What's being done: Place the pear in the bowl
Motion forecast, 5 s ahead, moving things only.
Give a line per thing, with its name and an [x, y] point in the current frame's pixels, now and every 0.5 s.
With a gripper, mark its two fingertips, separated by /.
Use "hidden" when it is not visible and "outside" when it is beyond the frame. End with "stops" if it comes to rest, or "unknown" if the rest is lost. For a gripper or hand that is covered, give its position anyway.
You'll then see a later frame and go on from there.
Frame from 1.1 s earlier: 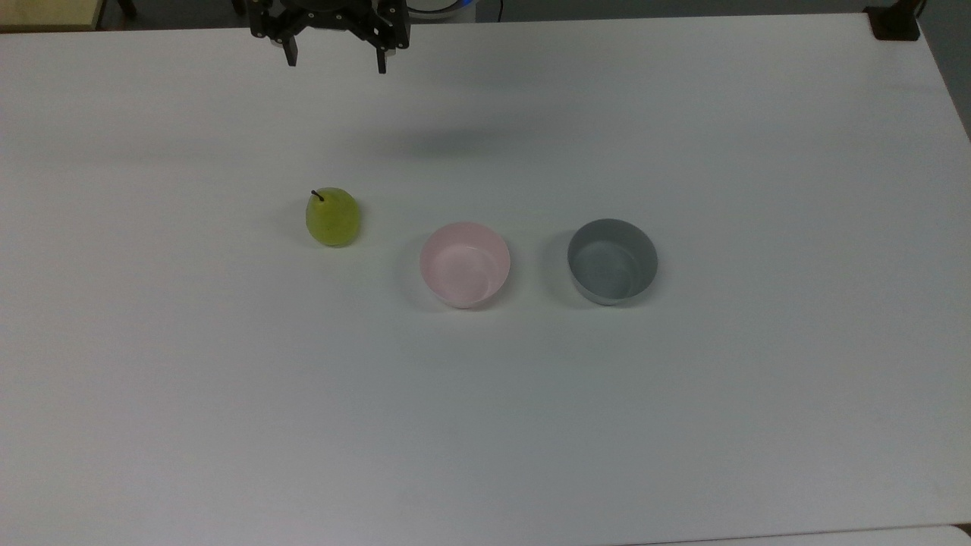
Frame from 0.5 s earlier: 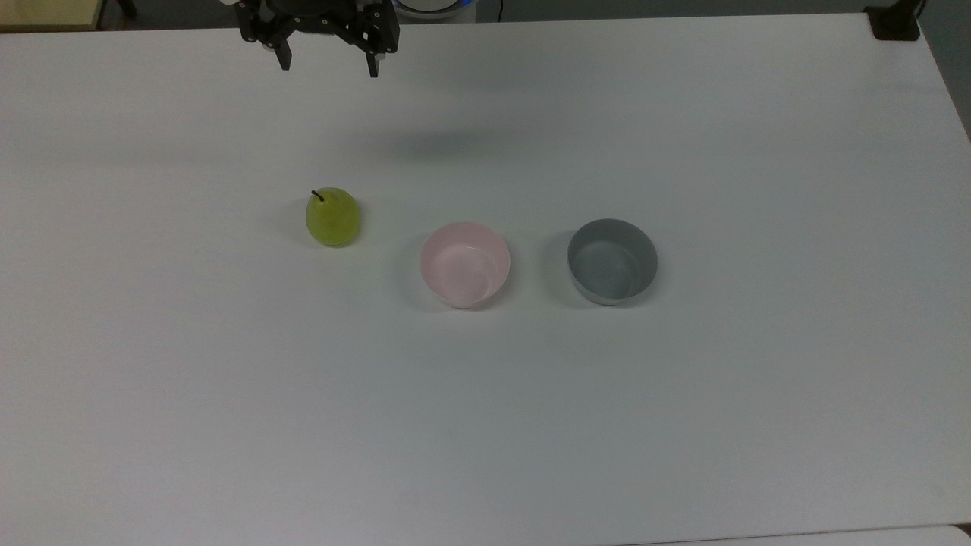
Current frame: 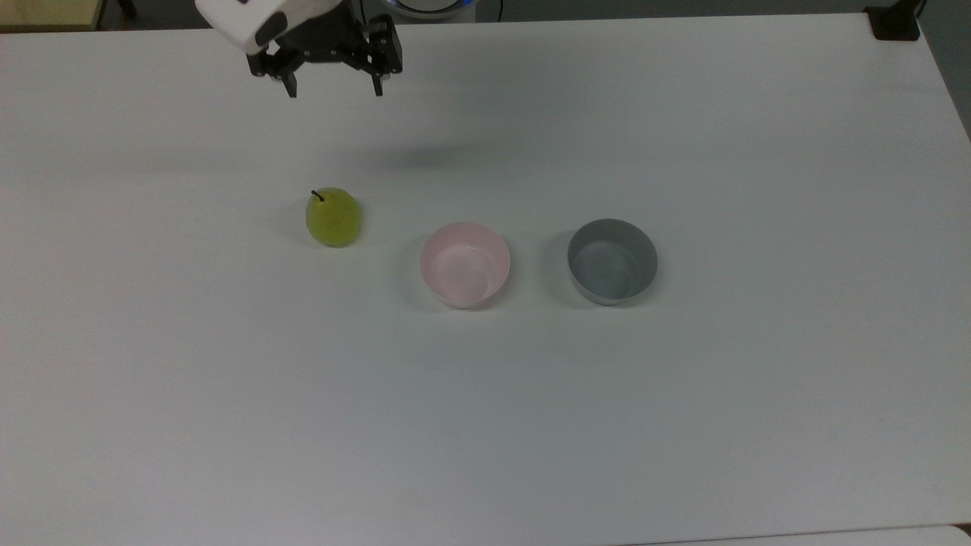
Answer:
green pear: [332, 217] [332, 217] [332, 217] [332, 217] [332, 219] [325, 190] [353, 167] [423, 195] [448, 230] [454, 253] [454, 258]
gripper: [299, 92]/[375, 91] [286, 144]/[358, 141] [287, 191]/[354, 187] [302, 217]/[362, 211] [306, 217]/[355, 213] [296, 183]/[350, 179] [324, 165]/[381, 159] [409, 190]/[463, 186] [415, 229]/[467, 227] [431, 249]/[486, 247] [423, 245]/[492, 243]

